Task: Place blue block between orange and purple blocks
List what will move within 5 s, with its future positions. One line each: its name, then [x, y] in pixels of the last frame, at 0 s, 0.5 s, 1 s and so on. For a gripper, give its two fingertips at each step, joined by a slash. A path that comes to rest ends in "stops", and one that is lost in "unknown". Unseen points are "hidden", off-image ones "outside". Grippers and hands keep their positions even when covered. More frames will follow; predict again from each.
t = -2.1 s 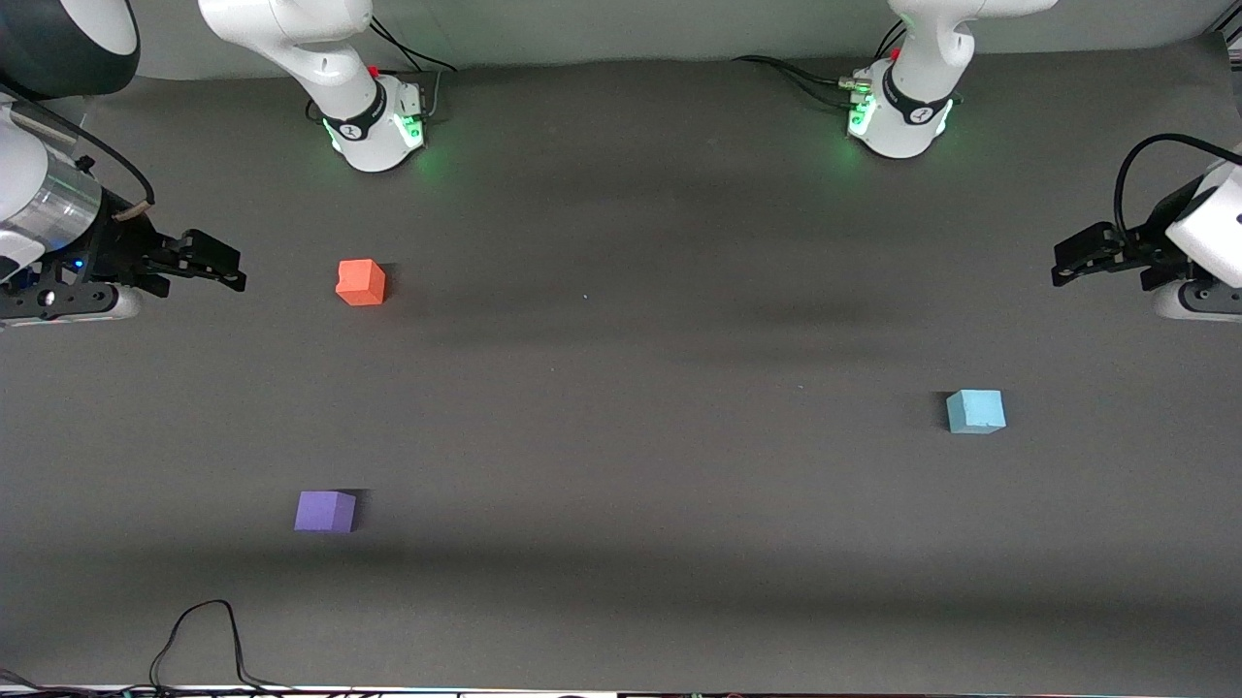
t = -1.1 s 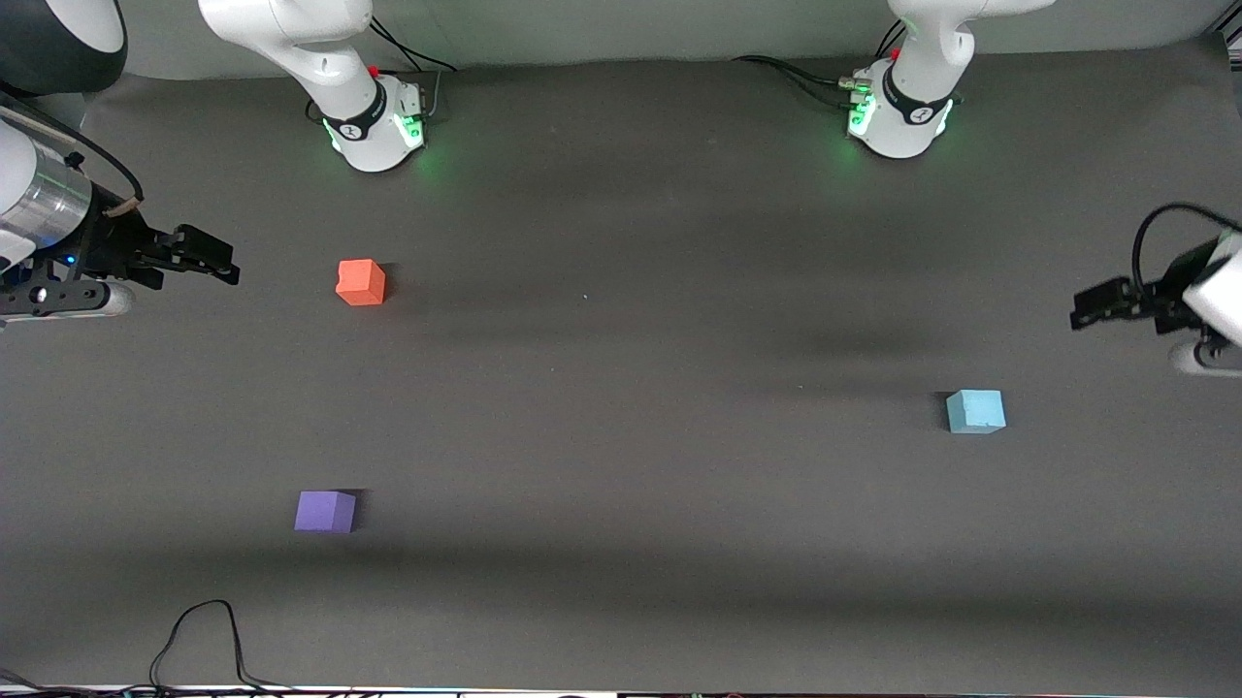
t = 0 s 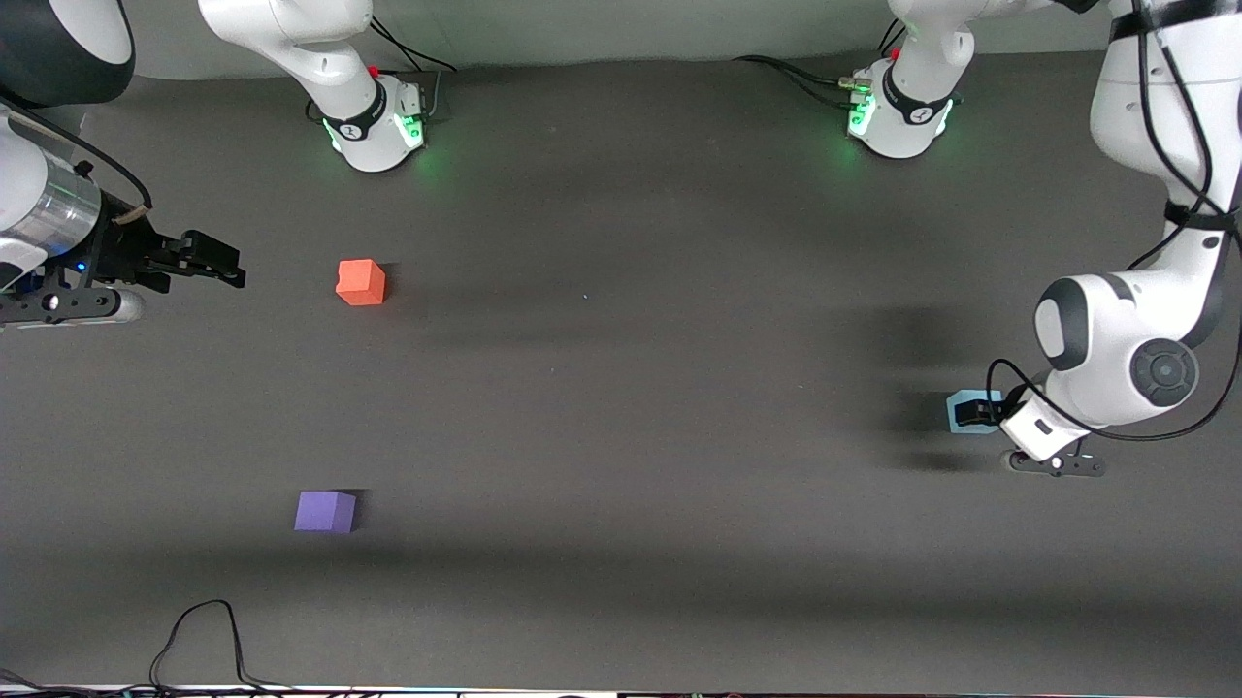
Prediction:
light blue block: [976, 411] [976, 411] [987, 412] [971, 409] [800, 385] [648, 343] hidden [582, 328] stops
robot's left gripper: [963, 421]/[1018, 425] [949, 414]/[1000, 418] [961, 420]/[995, 423] [980, 416]/[1018, 419] [785, 402]/[824, 398] [597, 333]/[632, 330] [563, 325]/[594, 324] [560, 332]/[600, 331] [567, 353]/[620, 347] [776, 403]/[839, 396] [967, 338]/[1041, 337]
robot's right gripper: [171, 285]/[240, 281] [174, 287]/[242, 282] [176, 288]/[244, 283] [179, 290]/[247, 285] [181, 292]/[248, 287] [182, 293]/[249, 289] [185, 295]/[251, 291] [187, 296]/[253, 292] [189, 298]/[255, 294] [268, 284]/[333, 279] [482, 208]/[553, 204]

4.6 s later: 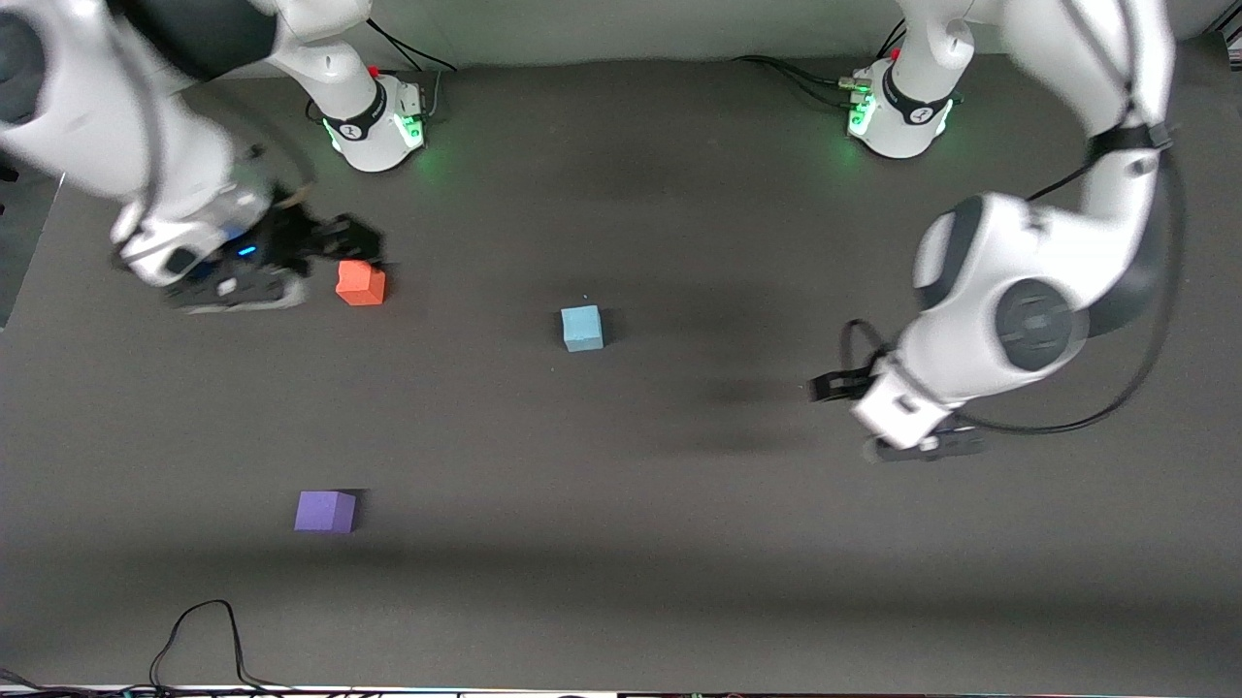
light blue block: [582, 328] [582, 328] [582, 328] [582, 328] [582, 328] [579, 329] [521, 317] [412, 297] [332, 310] [270, 313] [240, 324]
robot's left gripper: [830, 392]/[894, 387] [1001, 323]/[1078, 323] [1056, 293]/[1138, 296] [1066, 270]/[1152, 273] stops
robot's right gripper: [313, 269]/[380, 265] [502, 207]/[573, 202] [545, 284]/[605, 280] [561, 317]/[611, 313] [558, 328]/[606, 323] [561, 338]/[595, 334] [533, 339]/[568, 338] [392, 289]/[439, 287] [297, 315]/[344, 313] [195, 304]/[238, 302] [242, 340]/[280, 342]

